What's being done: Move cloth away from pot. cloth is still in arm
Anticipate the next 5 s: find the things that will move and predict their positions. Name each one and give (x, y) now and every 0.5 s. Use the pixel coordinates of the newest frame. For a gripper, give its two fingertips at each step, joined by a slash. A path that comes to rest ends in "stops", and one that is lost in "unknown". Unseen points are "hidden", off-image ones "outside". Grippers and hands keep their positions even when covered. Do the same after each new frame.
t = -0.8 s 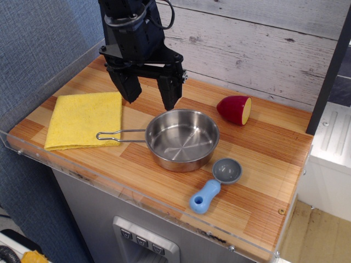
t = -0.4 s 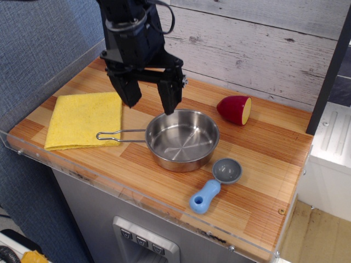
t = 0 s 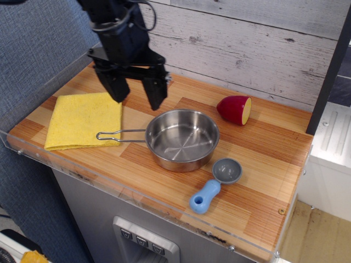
yellow cloth: (86, 121) (86, 121) (86, 121) (86, 121) (86, 121) (86, 121) (86, 121) (87, 121) (92, 119) (102, 114) (116, 100)
black robot gripper: (120, 101)/(156, 109) (76, 105)/(111, 112) (56, 101)/(90, 108) (63, 101)/(97, 109) (72, 102)/(104, 111) (78, 106)/(109, 118) (76, 118)/(105, 130) (76, 122)/(104, 134) (81, 120)/(109, 133) (92, 115)/(119, 128) (107, 102)/(132, 113)

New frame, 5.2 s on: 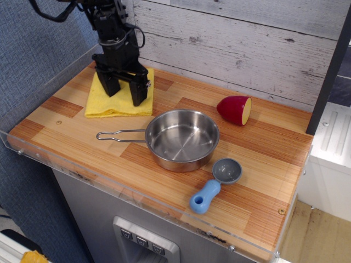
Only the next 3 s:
yellow cloth: (121, 94) (135, 85) (161, 94) (176, 91) (201, 86) (183, 74) (166, 62)
black robot gripper: (112, 95)/(138, 105) (126, 88)/(151, 95) (151, 96)/(177, 102) (161, 74)/(189, 80) (170, 62)/(200, 74) (133, 49)/(169, 58) (97, 36)/(138, 43)

